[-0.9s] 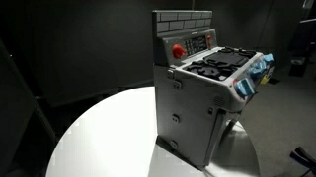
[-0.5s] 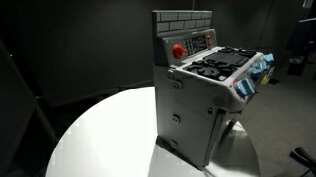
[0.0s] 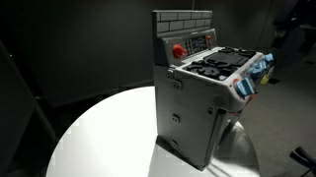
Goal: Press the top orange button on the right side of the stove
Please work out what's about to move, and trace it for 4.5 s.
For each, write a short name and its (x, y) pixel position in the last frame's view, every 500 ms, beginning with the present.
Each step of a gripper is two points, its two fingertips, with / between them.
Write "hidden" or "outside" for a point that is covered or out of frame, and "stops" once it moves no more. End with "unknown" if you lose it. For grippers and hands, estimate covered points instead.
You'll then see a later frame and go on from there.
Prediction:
black robot gripper: (276, 47)/(302, 52) (251, 29)/(276, 35) (235, 31)/(259, 36) (220, 36)/(243, 38) (213, 37)/(236, 40) (211, 38)/(233, 40) (210, 38)/(231, 39) (211, 38)/(232, 39) (218, 37)/(242, 38) (239, 34)/(262, 34)

